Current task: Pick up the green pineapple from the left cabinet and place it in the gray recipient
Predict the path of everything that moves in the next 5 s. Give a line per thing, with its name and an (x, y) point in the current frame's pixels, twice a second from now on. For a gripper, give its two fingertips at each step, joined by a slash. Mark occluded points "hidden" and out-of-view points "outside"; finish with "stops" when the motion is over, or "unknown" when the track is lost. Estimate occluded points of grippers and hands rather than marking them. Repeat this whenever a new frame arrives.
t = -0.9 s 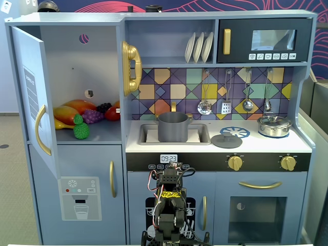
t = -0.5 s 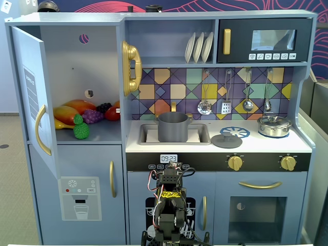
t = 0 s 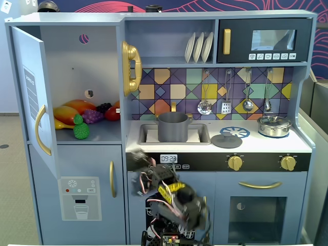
green toy pineapple: (81, 128) (81, 128) (81, 127) (81, 126) (79, 121) (95, 92) (132, 75) hidden hidden hidden hidden
black robot gripper: (132, 181)/(134, 179) (91, 142)/(93, 141) (79, 133)/(86, 131) (75, 131)/(86, 128) (71, 127)/(86, 122) (87, 96)/(104, 92) (127, 78)/(145, 78) (155, 96)/(170, 96) (165, 106)/(182, 106) (165, 111)/(181, 110) (167, 135)/(178, 135)

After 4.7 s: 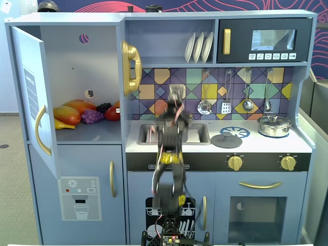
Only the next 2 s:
black robot gripper: (166, 112)/(179, 112) (168, 151)/(176, 151) (170, 190)/(173, 190) stops

